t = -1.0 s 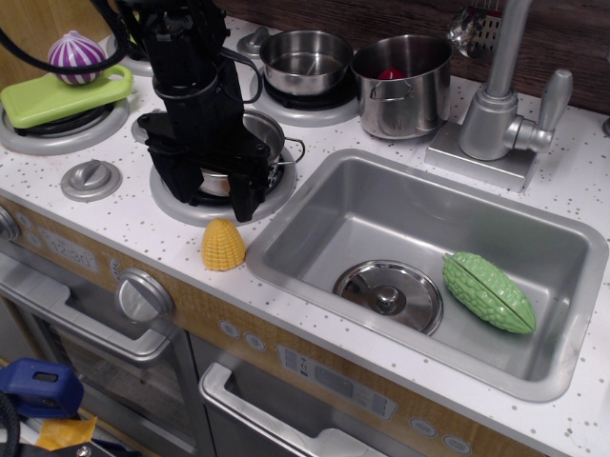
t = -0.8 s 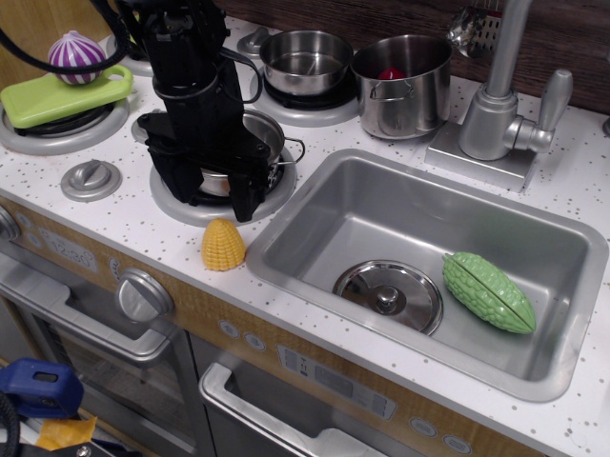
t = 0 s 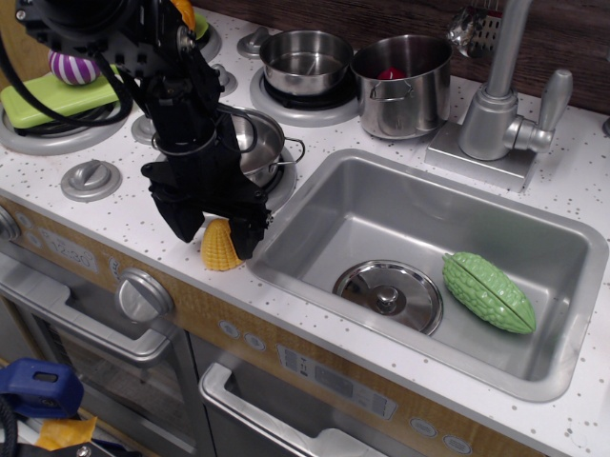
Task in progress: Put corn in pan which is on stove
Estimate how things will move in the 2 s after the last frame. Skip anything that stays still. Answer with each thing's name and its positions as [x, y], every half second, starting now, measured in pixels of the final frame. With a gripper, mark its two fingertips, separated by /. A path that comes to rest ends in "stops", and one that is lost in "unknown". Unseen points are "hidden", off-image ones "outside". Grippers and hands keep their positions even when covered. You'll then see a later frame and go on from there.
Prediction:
yellow toy corn: [223, 246] [220, 237] [197, 187] [185, 111] [205, 122]
black robot gripper: [187, 241]/[245, 258] [195, 243]/[236, 255] [167, 191]/[210, 207] [158, 106]/[194, 132] [179, 120]/[210, 143]

